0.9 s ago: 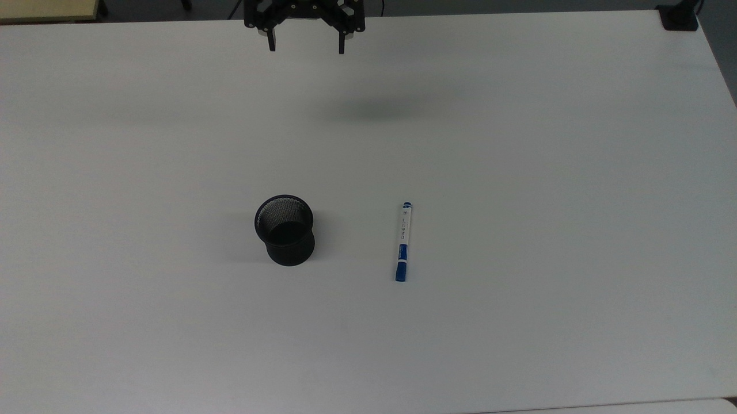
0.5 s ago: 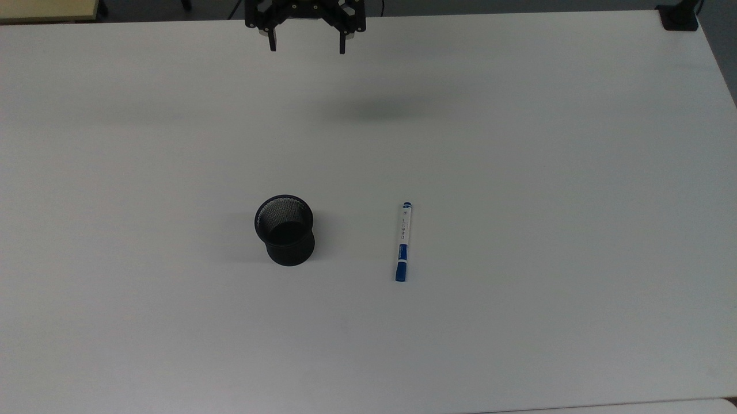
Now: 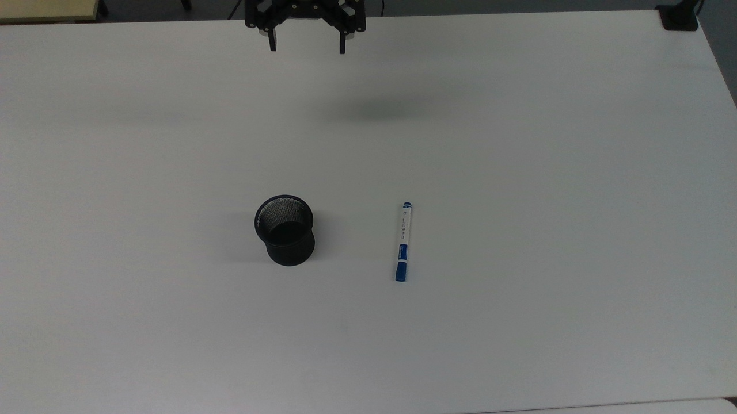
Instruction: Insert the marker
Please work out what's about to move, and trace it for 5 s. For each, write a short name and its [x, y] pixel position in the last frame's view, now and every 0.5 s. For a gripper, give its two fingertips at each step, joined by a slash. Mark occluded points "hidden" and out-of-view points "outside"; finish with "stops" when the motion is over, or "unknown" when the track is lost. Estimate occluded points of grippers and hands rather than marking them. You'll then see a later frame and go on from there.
blue and white marker: [403, 241] [403, 241] [403, 241] [403, 241] [403, 241] [403, 241] [400, 241] [397, 241] [395, 246] [344, 229] [296, 220]
gripper: [277, 46]/[339, 49] [279, 61]/[342, 64] [302, 111]/[363, 110] [338, 163]/[397, 164] [365, 197]/[415, 199] [387, 226]/[423, 231] [384, 245]/[408, 249] [391, 249]/[402, 251] [391, 255]/[400, 257] [347, 241]/[358, 244] [279, 222]/[290, 226]

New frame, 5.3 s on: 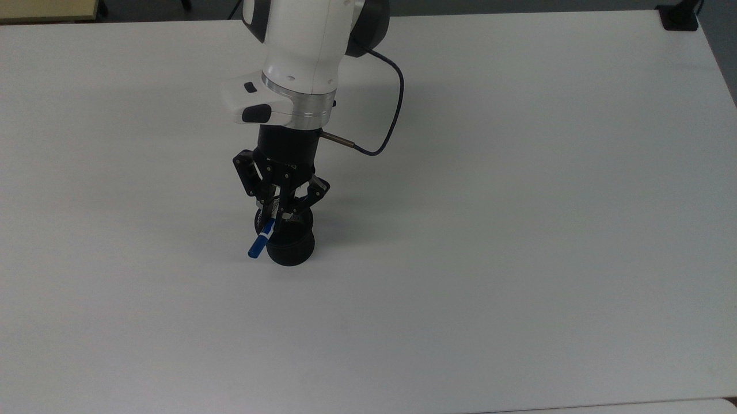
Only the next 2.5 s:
blue and white marker: [273, 217] [271, 228] [277, 236] stops
gripper: [266, 223]/[276, 228] [261, 234]/[273, 238] [264, 240]/[276, 246] [253, 231]/[294, 247] [306, 168]/[363, 190] [304, 87]/[367, 95]

